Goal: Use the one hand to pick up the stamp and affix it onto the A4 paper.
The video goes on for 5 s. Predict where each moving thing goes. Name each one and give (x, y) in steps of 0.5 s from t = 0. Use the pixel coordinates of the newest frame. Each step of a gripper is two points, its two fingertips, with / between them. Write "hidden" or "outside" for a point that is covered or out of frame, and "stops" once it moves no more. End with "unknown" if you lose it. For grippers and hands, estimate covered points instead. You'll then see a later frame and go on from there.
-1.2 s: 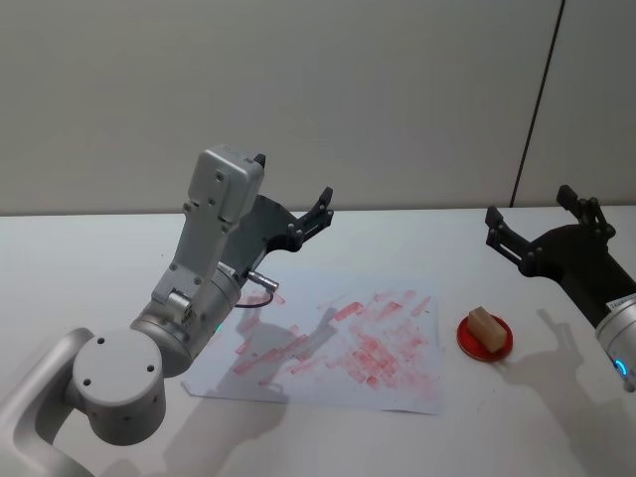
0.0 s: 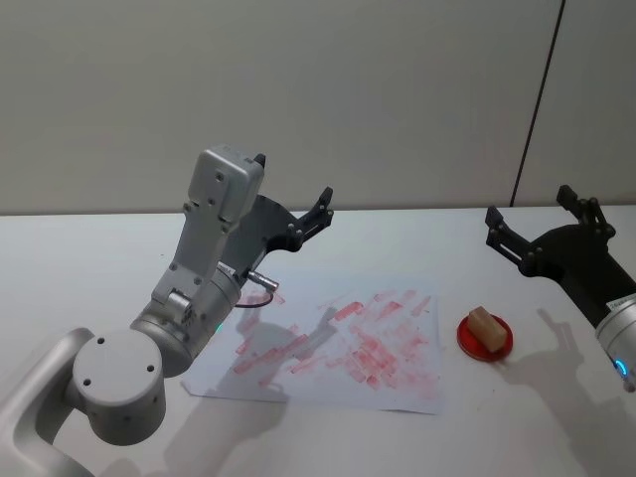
wooden block stamp: (487, 330) (487, 330) (487, 330) (487, 330) (487, 330) (487, 330) (487, 330) (487, 330) (478, 321) (436, 285) (396, 305)
robot's right gripper: (494, 223)/(560, 203) (500, 228)/(566, 208) (507, 250)/(571, 230) (496, 280)/(557, 258) (470, 312)/(526, 288) (460, 335)/(515, 309) (462, 342)/(510, 318) (473, 339)/(498, 326) (478, 333)/(490, 327) (436, 290)/(449, 284) (386, 306)/(397, 298)

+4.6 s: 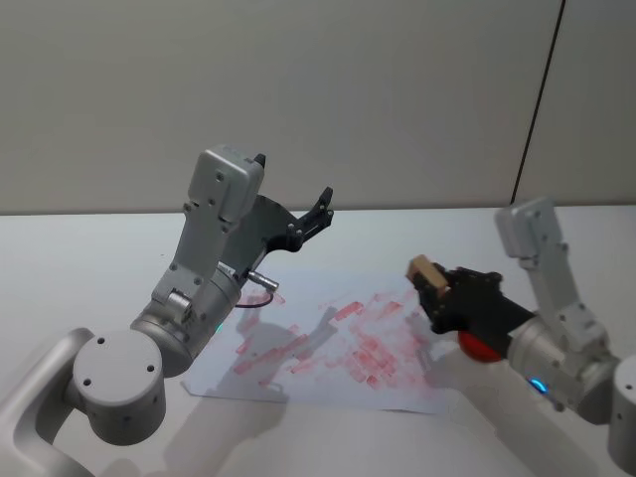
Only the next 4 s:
wooden block stamp: (427, 278) (388, 311) (380, 315) (379, 311) (403, 296) (459, 287) (488, 307) (489, 319) (485, 326)
robot's right gripper: (422, 286)/(434, 279) (382, 314)/(392, 306) (367, 346)/(377, 338) (365, 348)/(375, 340) (395, 294)/(406, 288) (459, 297)/(472, 291) (486, 317)/(498, 311) (482, 327)/(495, 321) (470, 336)/(499, 322)

